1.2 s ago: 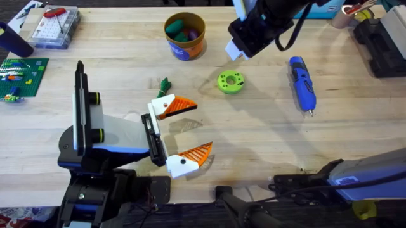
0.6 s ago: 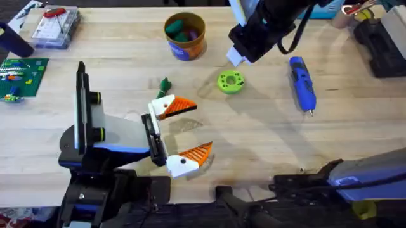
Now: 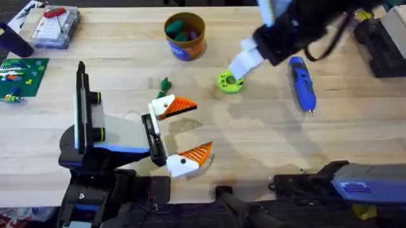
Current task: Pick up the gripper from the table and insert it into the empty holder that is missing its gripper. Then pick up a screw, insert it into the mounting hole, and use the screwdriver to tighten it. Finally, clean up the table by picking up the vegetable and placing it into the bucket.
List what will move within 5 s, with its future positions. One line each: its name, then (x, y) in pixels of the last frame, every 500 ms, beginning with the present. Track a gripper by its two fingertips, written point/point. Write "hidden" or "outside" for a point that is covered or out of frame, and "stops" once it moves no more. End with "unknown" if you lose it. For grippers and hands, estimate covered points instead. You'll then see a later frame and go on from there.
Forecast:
robot's right gripper: (241, 73)/(272, 55) (245, 85)/(274, 70) (237, 81)/(265, 69) (239, 85)/(265, 77) (235, 83)/(257, 76) (238, 85)/(253, 80) (238, 83)/(250, 80) (239, 85)/(250, 82) (240, 84)/(247, 82) (244, 84)/(244, 84) (244, 83)/(244, 83)

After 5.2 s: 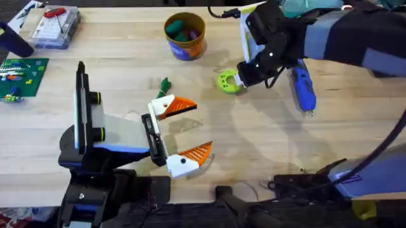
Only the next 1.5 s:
small black screw: hidden hidden (261, 51) (227, 28)
robot's right gripper: (244, 83)/(244, 83) (252, 77)/(252, 77) (268, 47)/(268, 47) (233, 22)/(233, 22)

